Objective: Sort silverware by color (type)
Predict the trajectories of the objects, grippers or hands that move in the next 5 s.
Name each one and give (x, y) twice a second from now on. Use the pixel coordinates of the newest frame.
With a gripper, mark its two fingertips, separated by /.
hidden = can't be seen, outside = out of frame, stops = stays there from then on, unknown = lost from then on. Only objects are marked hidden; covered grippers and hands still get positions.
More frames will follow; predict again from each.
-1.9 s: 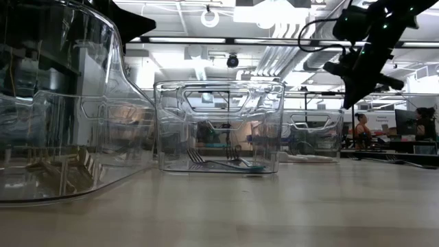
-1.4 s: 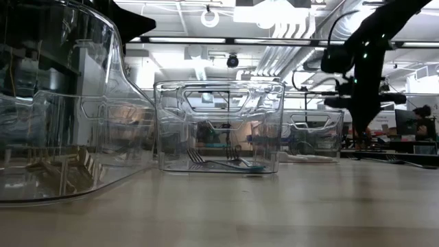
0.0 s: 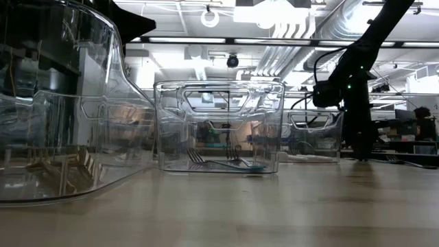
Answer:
teal-handled knife: (367, 160) (367, 153) (366, 146) (347, 117) (298, 57) (268, 33) (251, 33) (238, 46) (239, 105) (240, 144) (242, 158)
robot's left gripper: (156, 25)/(156, 25) (156, 25)/(156, 25) (156, 25)/(156, 25) (156, 25)/(156, 25) (155, 13)/(155, 13) (154, 6)/(154, 5) (154, 4)/(154, 4) (159, 14)/(159, 13) stops
robot's right gripper: (367, 166)/(371, 165) (369, 166)/(370, 166) (369, 155)/(369, 155) (339, 116)/(339, 116) (294, 33)/(294, 33) outside outside (228, 27)/(228, 27) (217, 97)/(217, 97) (219, 122)/(220, 122) (230, 103)/(232, 103)

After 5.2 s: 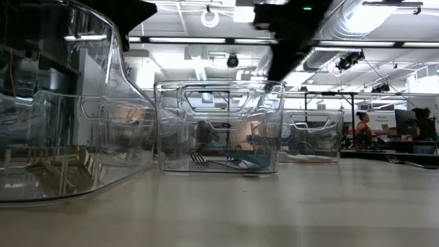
pile of gold cutlery: (64, 172) (64, 172) (64, 172) (64, 172) (64, 172) (64, 172) (64, 172) (75, 170) stops
robot's left gripper: (157, 9)/(157, 9) (157, 12)/(157, 12) (158, 20)/(158, 20) outside outside outside outside outside outside outside outside
robot's right gripper: (264, 89)/(266, 89) (280, 35)/(281, 40) (277, 31)/(278, 35) (278, 39)/(279, 43) (279, 43)/(280, 47) (280, 47)/(281, 51) stops

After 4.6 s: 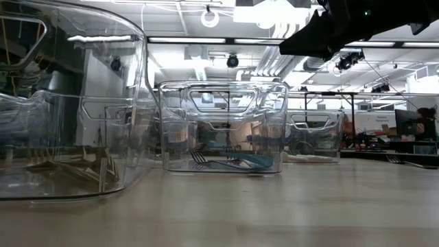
clear plastic bin with gold cutlery: (73, 104) (73, 104) (73, 104) (73, 104) (73, 104) (80, 107) (89, 110) (93, 112) stops
clear plastic bin with teal cutlery: (223, 127) (223, 127) (223, 127) (223, 127) (223, 127) (229, 127) (238, 127) stops
pile of gold cutlery: (78, 170) (78, 170) (78, 170) (78, 170) (78, 170) (90, 168) (105, 165) (111, 164) stops
teal-handled forks: (228, 163) (228, 163) (228, 163) (228, 163) (228, 163) (232, 162) (236, 162) stops

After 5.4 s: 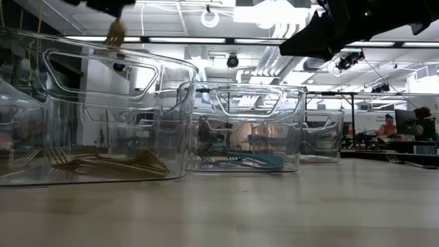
gold fork: (117, 27) (105, 83) (97, 141) (102, 158) (102, 158) (102, 158) (102, 158) (102, 158) (104, 158) stops
robot's left gripper: outside (107, 107)/(106, 107) (111, 122)/(103, 124) (123, 48)/(100, 45) outside outside outside outside outside outside outside

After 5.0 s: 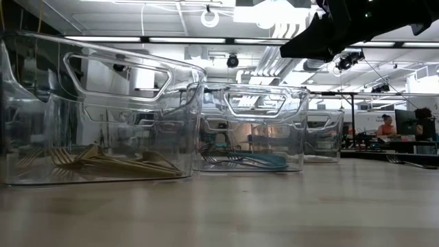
teal-handled knife: hidden hidden hidden hidden hidden (161, 28) (165, 27) (169, 25) (171, 29) (180, 36) (255, 77)
robot's left gripper: outside outside outside outside outside (165, 8)/(165, 7) outside outside (170, 7)/(170, 6) (181, 16)/(181, 16) (247, 78)/(247, 78)
robot's right gripper: (281, 51)/(282, 54) (281, 50)/(282, 54) (281, 50)/(282, 54) (281, 50)/(282, 53) (280, 47)/(281, 51) (276, 41)/(278, 45) (276, 43)/(277, 47) (276, 45)/(278, 49) (277, 49)/(279, 53) (277, 49)/(278, 53) (277, 57)/(279, 60)

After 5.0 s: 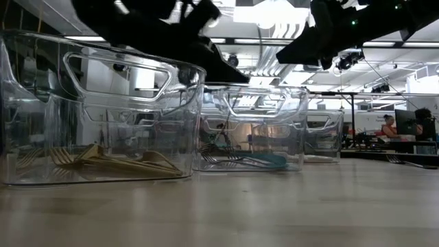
gold fork: (107, 158) (103, 158) (99, 158) stops
teal-handled knife: (255, 77) (251, 112) (248, 148) (247, 156) stops
clear plastic bin with gold cutlery: (100, 112) (95, 112) (90, 111) stops
pile of gold cutlery: (119, 164) (114, 164) (109, 165) stops
robot's left gripper: (247, 78)/(247, 78) (249, 98)/(249, 99) (251, 87)/(251, 92) (202, 35)/(205, 34) (150, 6)/outside (150, 9)/outside (150, 9)/outside (151, 9)/outside outside outside outside

